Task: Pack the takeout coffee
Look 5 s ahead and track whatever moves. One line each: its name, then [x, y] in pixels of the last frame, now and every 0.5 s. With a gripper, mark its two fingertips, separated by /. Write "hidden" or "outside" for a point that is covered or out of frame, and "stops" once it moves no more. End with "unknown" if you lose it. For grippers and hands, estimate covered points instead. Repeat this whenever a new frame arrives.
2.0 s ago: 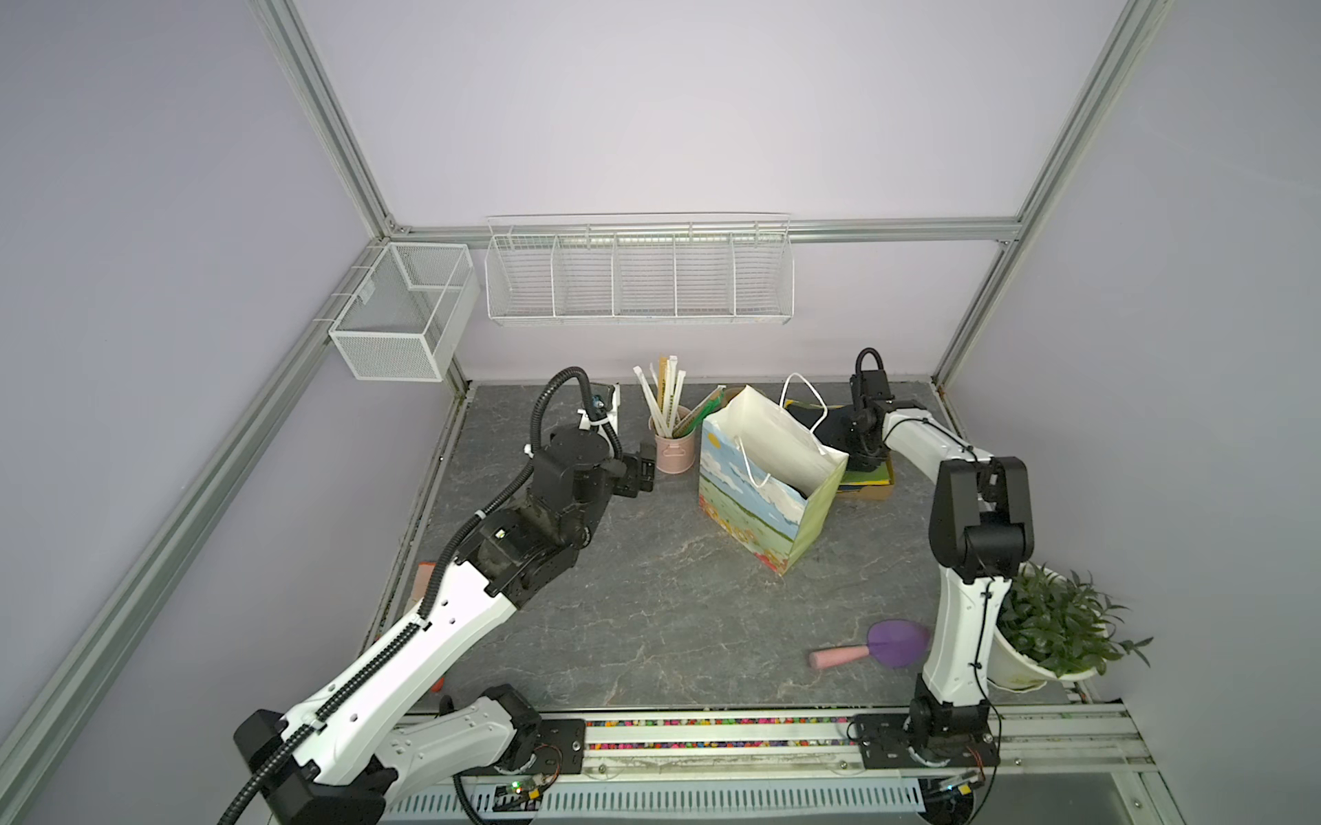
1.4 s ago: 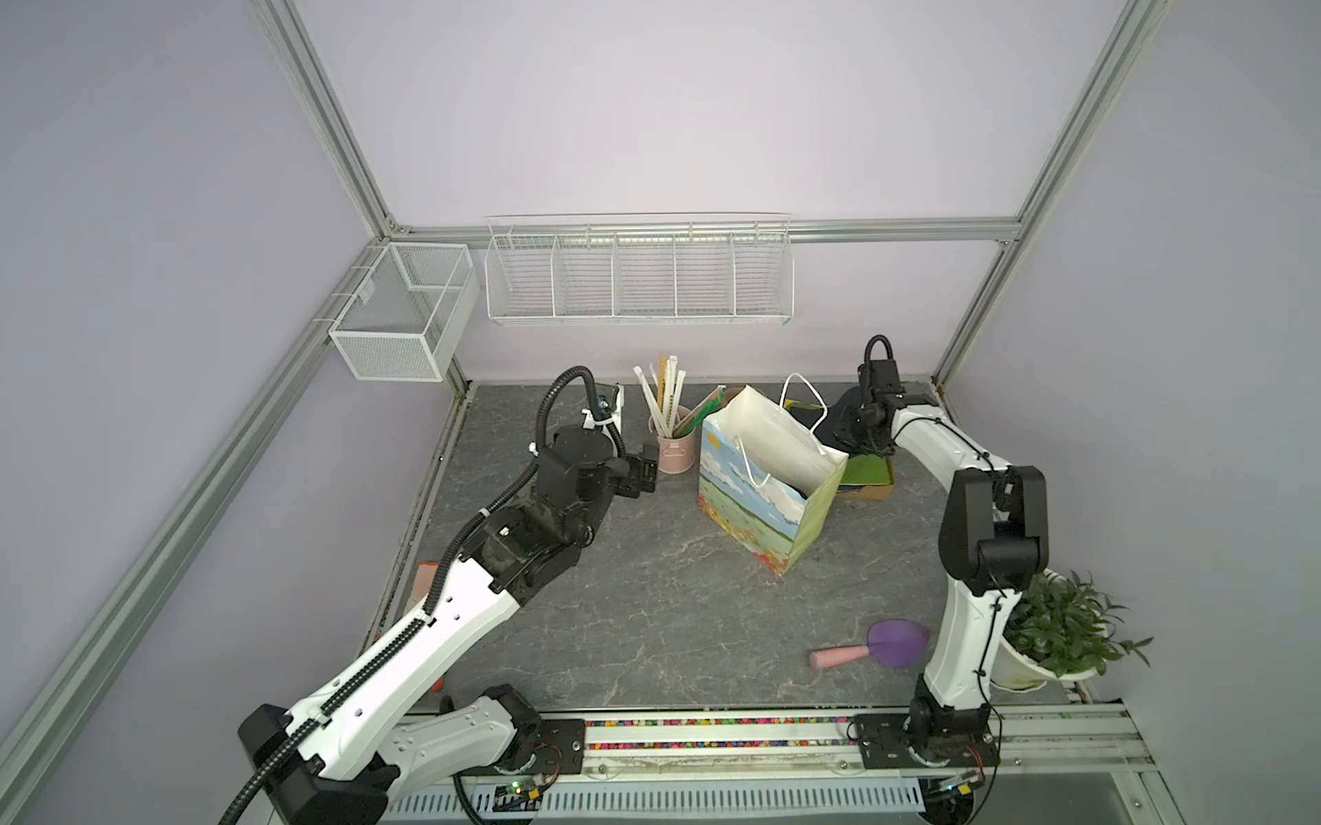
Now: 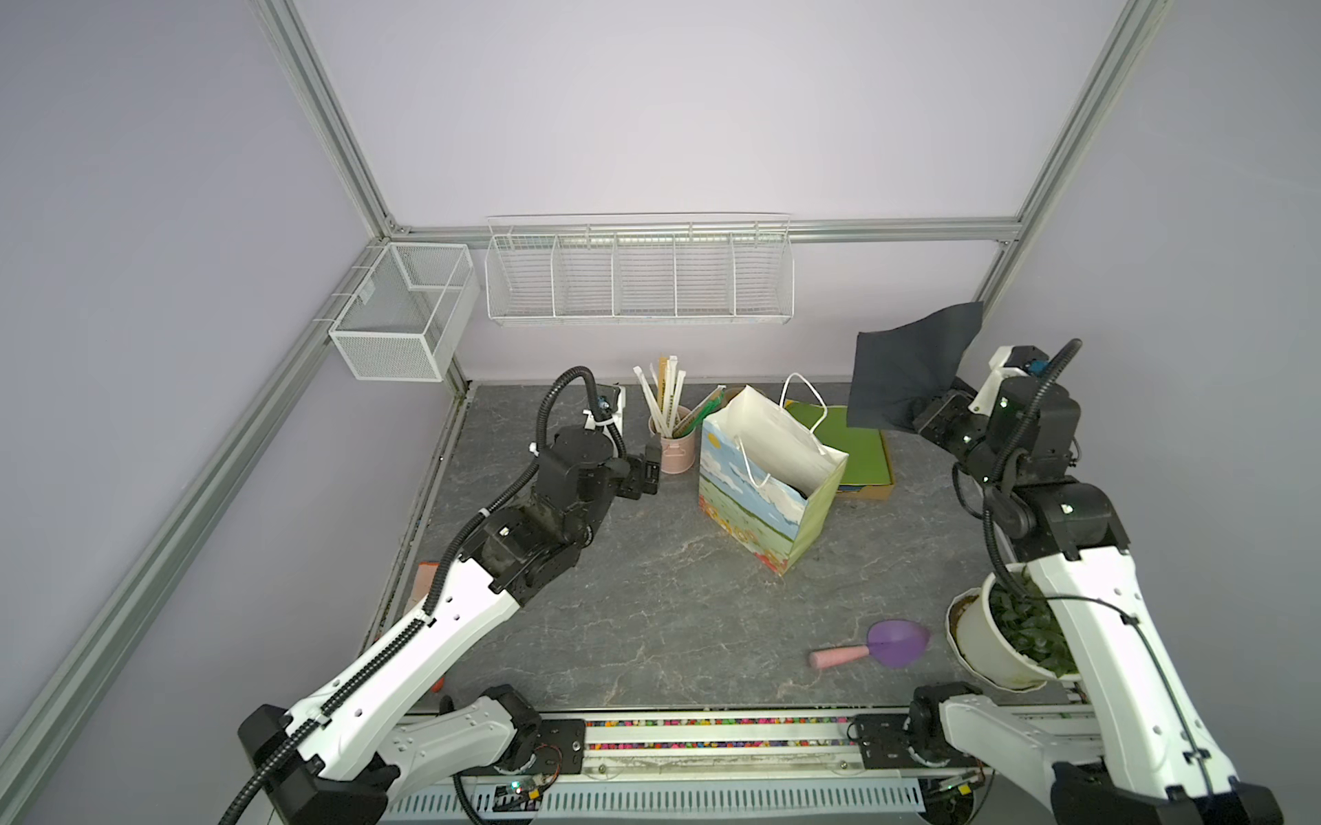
dark gray napkin: [908, 369] [897, 381] [886, 393] [854, 404] [808, 413] [762, 423] [759, 426] [759, 431] [763, 439] [767, 450] [768, 455]
robot's left gripper: [596, 426]/[657, 437] [582, 421]/[649, 427] [562, 436]/[626, 436] [565, 437]/[629, 437] [566, 438]/[629, 438] [569, 439]/[632, 439] stops
robot's right gripper: [929, 394]/[931, 395] [947, 401]/[949, 402] [925, 409]/[927, 409] [858, 421]/[860, 421] [810, 428]/[812, 427] [793, 435]/[795, 435] [785, 441]/[787, 441] [780, 446]/[782, 445] [776, 442]/[792, 440] [768, 432]/[785, 430] [759, 429]/[786, 424]

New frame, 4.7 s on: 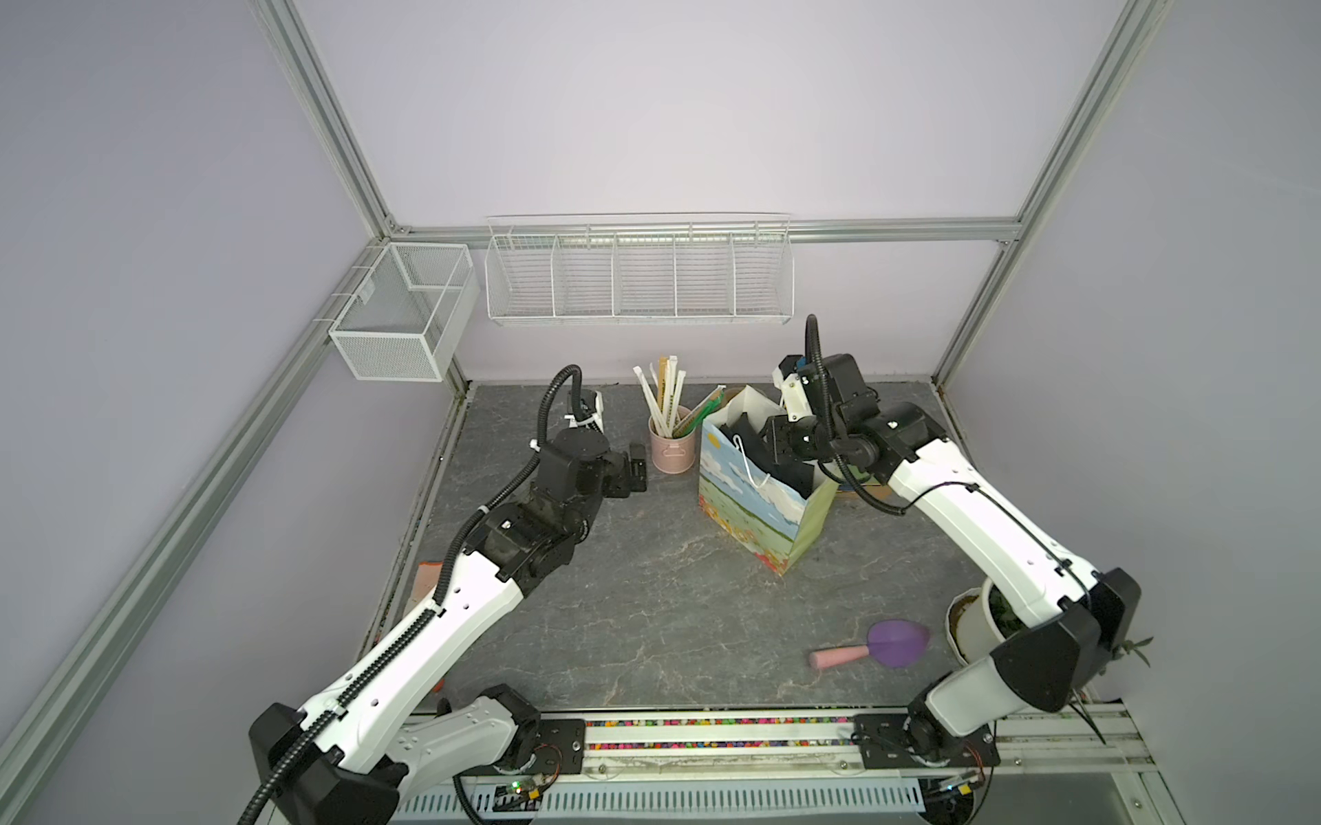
robot's left gripper: [577, 441]/[639, 442] [576, 443]/[637, 444] [569, 441]/[632, 441] [553, 443]/[617, 437] [546, 457]/[609, 450] [550, 461]/[611, 456] [532, 465]/[590, 454] [491, 483]/[546, 464] [487, 504]/[539, 490] [490, 494]/[542, 480] [491, 491]/[543, 477]
robot's right gripper: [758, 439]/[775, 437] [778, 415]/[822, 407] [866, 432]/[924, 429] [926, 470]/[984, 490] [927, 485]/[980, 507] [894, 493]/[941, 506] [869, 486]/[914, 491] stops

